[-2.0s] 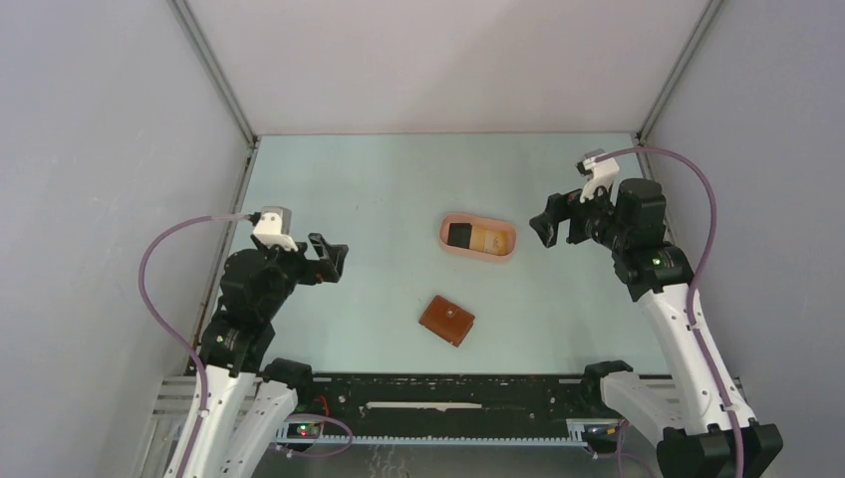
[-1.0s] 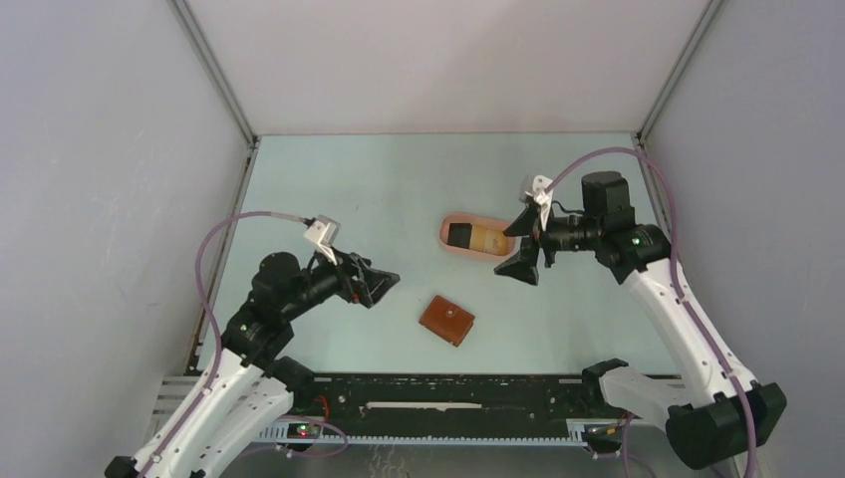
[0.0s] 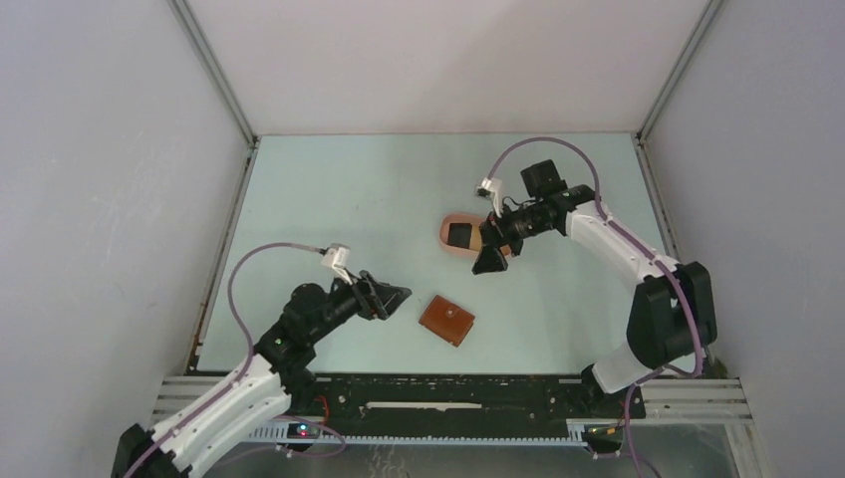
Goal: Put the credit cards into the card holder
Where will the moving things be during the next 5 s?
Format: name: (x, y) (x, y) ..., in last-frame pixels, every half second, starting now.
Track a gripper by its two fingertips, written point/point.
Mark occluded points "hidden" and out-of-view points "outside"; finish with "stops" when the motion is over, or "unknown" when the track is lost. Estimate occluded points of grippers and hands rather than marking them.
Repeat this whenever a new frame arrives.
robot's left gripper: (391, 287)/(409, 290) (402, 303)/(414, 303) (406, 303)/(413, 303) (410, 306)/(416, 306) (408, 317)/(413, 317) (413, 315)/(426, 317) (413, 317)/(428, 311) (417, 316)/(432, 305) (419, 315)/(433, 304) (421, 311)/(429, 306) (418, 305)/(426, 305)
robot's right gripper: (473, 271)/(482, 251) (457, 328)/(452, 301) (452, 327)/(444, 304) (450, 322)/(446, 309) (447, 315)/(447, 315) (448, 303)/(448, 303) (444, 295)/(444, 295) (441, 299)/(441, 299) (442, 299)/(442, 299) (459, 291)/(459, 291) (492, 308)/(493, 305)

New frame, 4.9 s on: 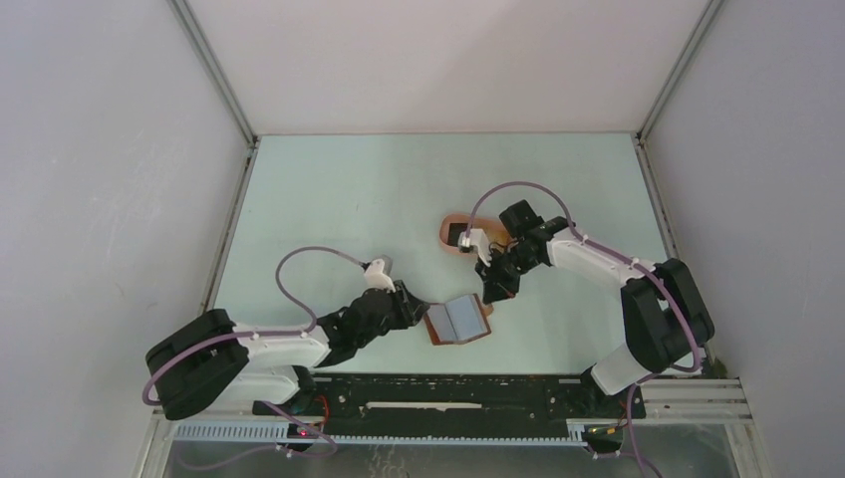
robot's left gripper: (420, 305)/(426, 304) (413, 310)/(426, 312) (427, 312)/(431, 312) (439, 313)/(439, 313) (439, 312)/(439, 312) (437, 315)/(437, 315) (437, 314)/(437, 314) (428, 311)/(430, 311) (405, 286)/(415, 288) (442, 308)/(443, 308) (447, 321)/(447, 321)
robot's right gripper: (485, 301)/(485, 301) (481, 301)/(482, 278) (468, 312)/(471, 304) (472, 312)/(477, 305) (477, 314)/(485, 305) (467, 313)/(470, 309) (466, 317)/(470, 313) (467, 308)/(471, 305) (465, 296)/(469, 288) (452, 326)/(452, 326) (452, 317)/(452, 317)

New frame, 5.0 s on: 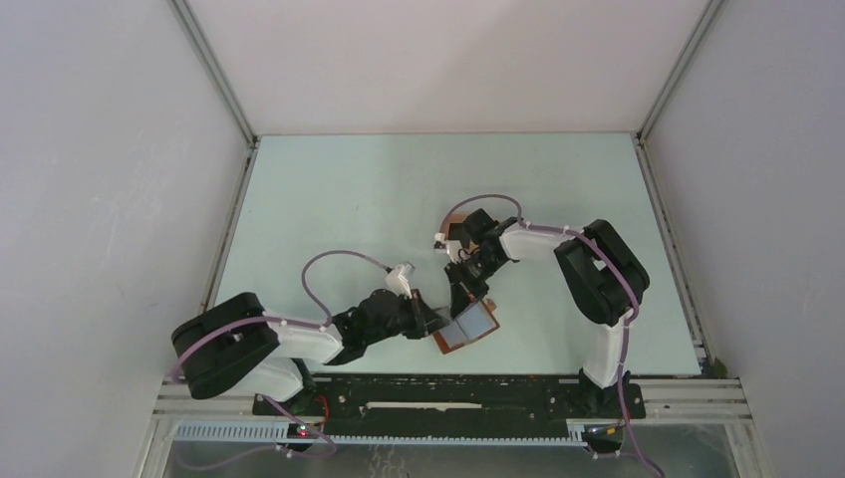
black credit card: (459, 235) (459, 235) (459, 235) (459, 235) (459, 235) (454, 234) (449, 233) (446, 232) (446, 232) (447, 238) (445, 249)
robot's left gripper: (447, 321)/(447, 321) (437, 324)/(437, 324) (438, 314)/(439, 314) (397, 269)/(422, 275) (385, 264)/(413, 268) (385, 259)/(412, 262) (388, 259)/(415, 263) (400, 248)/(422, 247) (414, 231)/(429, 228) (426, 232)/(426, 232) (429, 255)/(429, 255)
robot's right gripper: (452, 317)/(452, 317) (462, 307)/(462, 307) (471, 284)/(473, 278) (473, 228)/(482, 220) (462, 229)/(475, 232) (453, 227)/(469, 230) (445, 227)/(462, 229) (442, 228)/(455, 231) (452, 216)/(464, 220) (453, 219)/(464, 223) (457, 237)/(468, 239)

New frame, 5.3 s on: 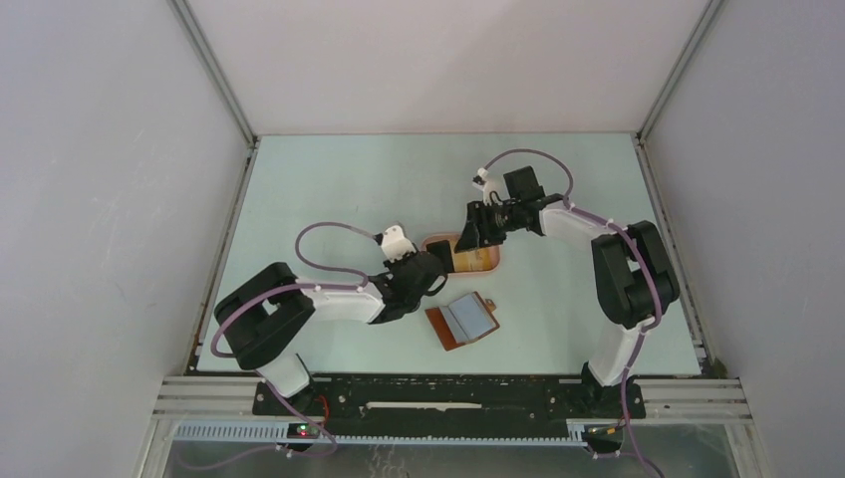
orange credit card: (471, 256) (465, 256) (458, 255) (458, 256) (459, 259) (458, 260) stops
robot's right gripper: (456, 249)/(467, 247) (455, 253)/(466, 248) (454, 254)/(476, 242) (448, 254)/(473, 245) (448, 263)/(474, 251) (447, 264)/(466, 258) (450, 261)/(474, 251) (442, 264)/(466, 255) (444, 261)/(463, 257) (435, 263)/(450, 263) (439, 259)/(458, 256)

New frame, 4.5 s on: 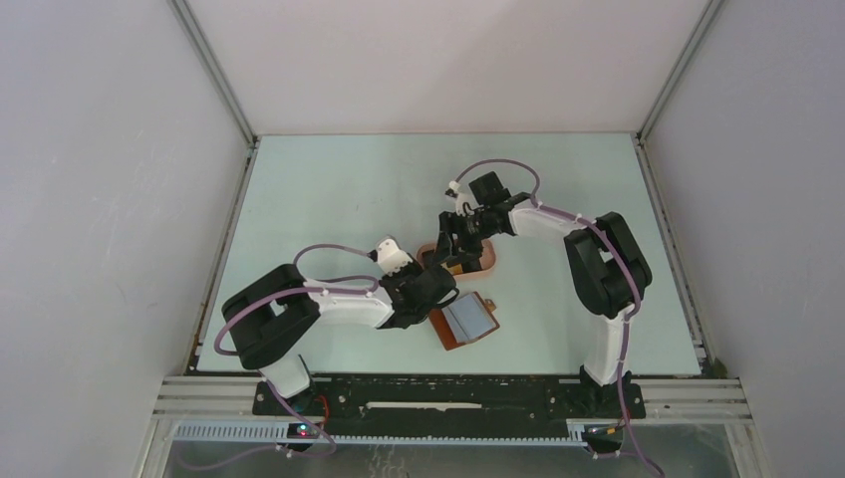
robot's left gripper: (418, 269)/(418, 269) (418, 269)/(418, 269) (419, 268)/(419, 268) (419, 268)/(419, 268) (419, 268)/(419, 268) (417, 269)/(428, 261) (407, 277)/(427, 265) (436, 270)/(452, 263) (453, 261)/(462, 255) (454, 256)/(454, 256) (441, 276)/(441, 276)
robot's right gripper: (434, 263)/(449, 263) (440, 259)/(460, 255) (439, 265)/(465, 254) (438, 264)/(459, 254) (445, 259)/(462, 252) (452, 252)/(468, 248) (449, 249)/(462, 248) (447, 247)/(459, 249) (447, 247)/(459, 249) (443, 245)/(459, 245) (474, 242)/(487, 218)

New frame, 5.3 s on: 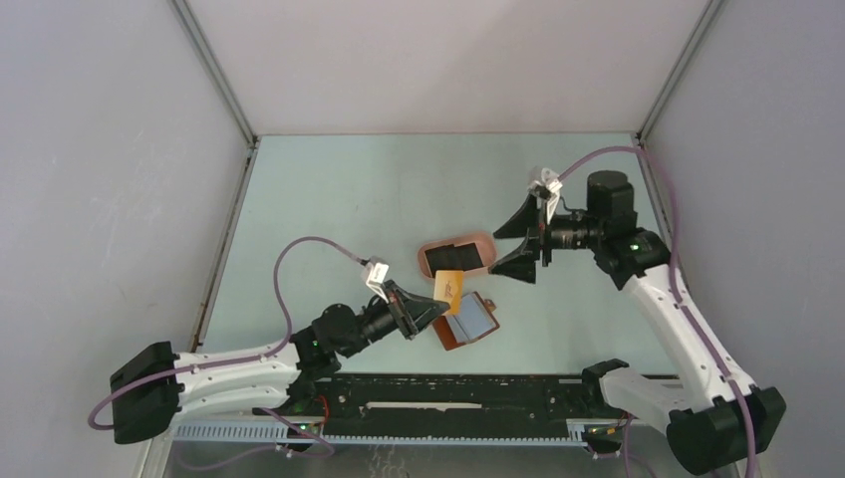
orange credit card: (449, 290) (449, 293) (453, 291) (453, 304) (452, 316) (453, 318) (451, 303) (463, 310) (446, 324) stops
robot's left gripper: (447, 302)/(447, 302) (449, 305)/(449, 305) (458, 303)/(458, 303) (431, 295)/(439, 304) (416, 295)/(433, 313) (438, 306)/(446, 315) (442, 298)/(442, 298) (457, 302)/(457, 302) (437, 317)/(437, 317) stops
robot's right gripper: (489, 266)/(494, 235) (477, 285)/(476, 270) (464, 290)/(462, 284) (462, 294)/(462, 294) (460, 312)/(460, 312) (459, 315)/(459, 315) (476, 300)/(474, 284) (486, 282)/(486, 280) (478, 299)/(478, 299) (478, 309)/(478, 309) (480, 310)/(480, 310)

